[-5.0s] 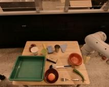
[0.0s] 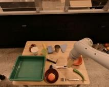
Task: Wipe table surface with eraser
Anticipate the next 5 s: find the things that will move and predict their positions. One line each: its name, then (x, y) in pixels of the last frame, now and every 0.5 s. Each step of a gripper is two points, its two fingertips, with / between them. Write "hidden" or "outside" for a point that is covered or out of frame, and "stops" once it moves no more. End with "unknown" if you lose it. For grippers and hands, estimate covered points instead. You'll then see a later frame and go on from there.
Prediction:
robot's right gripper: (68, 67)/(70, 55) (67, 67)/(69, 55) (65, 68)/(68, 56) (63, 68)/(67, 56) (61, 67)/(65, 57) (60, 67)/(64, 57) (58, 67)/(63, 57) (57, 67)/(61, 57) (56, 67)/(60, 57) (54, 67)/(59, 57) (53, 66)/(57, 56)

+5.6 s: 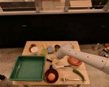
black and white eraser: (52, 60) (52, 59) (53, 59) (53, 59) (54, 59) (54, 58) (54, 58) (55, 58) (55, 57) stops
robot's right gripper: (52, 64)/(56, 55) (51, 63)/(55, 54) (50, 64)/(53, 55) (50, 64)/(53, 55) (51, 63)/(53, 57) (52, 61)/(52, 60) (53, 59)/(53, 58) (54, 58)/(54, 57) (55, 57)/(56, 57) (56, 58)/(56, 57) (56, 58)/(56, 58)

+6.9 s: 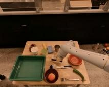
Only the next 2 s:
black and white eraser: (57, 59) (57, 59) (57, 58) (58, 57) (59, 57)
robot's right gripper: (57, 59)/(57, 59) (58, 59)/(58, 59) (57, 59)/(57, 58) (58, 59)/(58, 58) (59, 58)/(59, 58)

